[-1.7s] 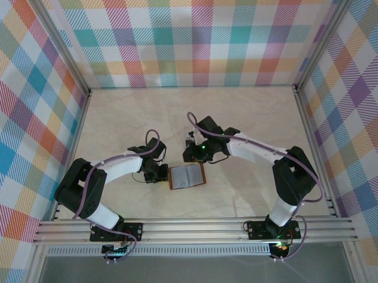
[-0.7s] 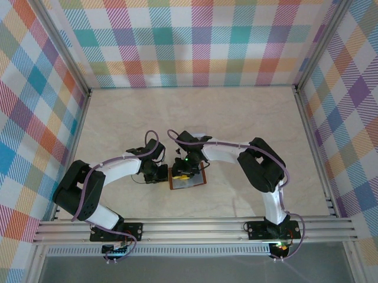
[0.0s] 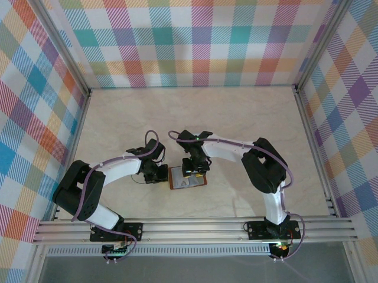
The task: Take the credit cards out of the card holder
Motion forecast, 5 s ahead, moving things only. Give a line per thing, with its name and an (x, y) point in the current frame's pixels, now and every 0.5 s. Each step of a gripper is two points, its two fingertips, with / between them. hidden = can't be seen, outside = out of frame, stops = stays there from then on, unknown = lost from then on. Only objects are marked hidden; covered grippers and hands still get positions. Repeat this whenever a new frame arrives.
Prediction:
grey credit card: (181, 177) (181, 177) (181, 177) (181, 177) (181, 177) (181, 177) (181, 177) (185, 176) (191, 176) stops
robot's left gripper: (165, 180)/(166, 180) (164, 181)/(166, 180) (171, 176)/(172, 176) (174, 176)/(175, 176) stops
robot's right gripper: (188, 176)/(196, 175) (196, 175)/(205, 174) (198, 172)/(206, 171) (186, 170)/(189, 170) (187, 174)/(189, 175) (185, 176)/(187, 176) (187, 175)/(188, 176) (191, 175)/(191, 175) (199, 174)/(199, 174) (201, 174)/(202, 174) (196, 172)/(200, 172)

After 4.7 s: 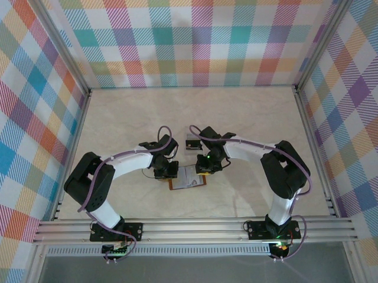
brown card holder with clear sleeves: (187, 177) (187, 177) (187, 176) (186, 176) (184, 176) (183, 176) (182, 176) (181, 175) stops
robot's left gripper: (174, 177)/(174, 177) (182, 177)/(183, 177) (186, 180)/(186, 180) (185, 179)/(185, 179) (185, 179)/(185, 179) (184, 179)/(184, 179) (183, 179)/(186, 179) (182, 179)/(188, 178) (178, 176)/(183, 176) (182, 169)/(185, 169) (182, 170)/(186, 169)

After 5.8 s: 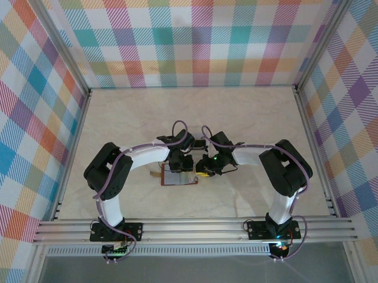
brown card holder with clear sleeves: (180, 174) (181, 174) (183, 174) (185, 175) (186, 175) stops
grey credit card: (193, 173) (193, 162) (194, 150) (194, 139) (196, 128) (196, 133) (196, 136) (196, 136) (196, 136) (196, 136) hidden
robot's left gripper: (187, 170)/(189, 170) (178, 165)/(181, 165) (165, 177)/(168, 176) (169, 179)/(172, 179) (168, 176)/(171, 176) (164, 176)/(167, 175) (164, 177)/(167, 177) (165, 179)/(168, 179) (168, 177)/(169, 176) (169, 172)/(170, 172) (168, 176)/(168, 175)
robot's right gripper: (196, 173)/(198, 174) (199, 172)/(200, 173) (201, 163)/(201, 163) (199, 140)/(200, 139) (201, 128)/(201, 128) (200, 133)/(200, 133) (200, 138)/(200, 135) (199, 128)/(200, 123) (199, 134)/(204, 129) (195, 155)/(200, 155) (183, 168)/(186, 168)

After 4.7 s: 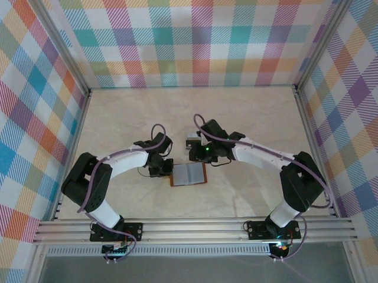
robot's right gripper: (190, 159)/(195, 159) (179, 170)/(181, 171) (175, 176)/(178, 176) (180, 174)/(187, 174) (188, 174)/(199, 174) (200, 173)/(209, 171) (191, 168)/(196, 168) (186, 170)/(189, 170) (185, 171)/(187, 171) (187, 170)/(190, 170) (188, 170)/(192, 170)

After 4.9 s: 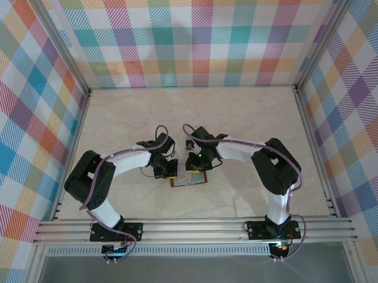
pale pink patterned credit card: (184, 175) (185, 174) (185, 174) (185, 174) (188, 172) (193, 169) (198, 159) (198, 140) (197, 133) stops
robot's left gripper: (175, 176)/(175, 176) (175, 176)/(175, 176) (175, 177)/(175, 176) (175, 176)/(175, 176) (175, 177)/(175, 176) (175, 176)/(175, 176) (174, 171)/(174, 171) (164, 172)/(165, 172) (162, 174)/(163, 174) stops
robot's right gripper: (188, 170)/(192, 171) (190, 171)/(194, 172) (189, 171)/(193, 172) (189, 171)/(191, 171) (193, 169)/(193, 169) (198, 167)/(198, 167) (200, 155)/(200, 155) (198, 133)/(198, 133) (196, 125)/(196, 125) (197, 130)/(197, 130) (196, 127)/(196, 123)

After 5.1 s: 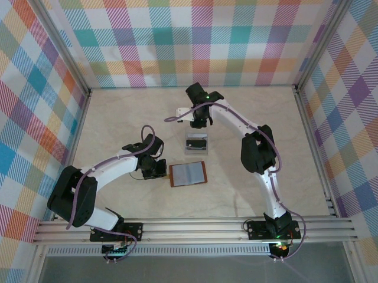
robot's right gripper: (195, 124)/(195, 121) (196, 130)/(197, 123) (198, 134)/(198, 125) (198, 134)/(198, 125) (197, 129)/(198, 120) (195, 125)/(197, 116) (194, 119)/(196, 110) (194, 124)/(196, 115) (191, 125)/(194, 116) (182, 146)/(188, 141) (179, 169)/(184, 168)

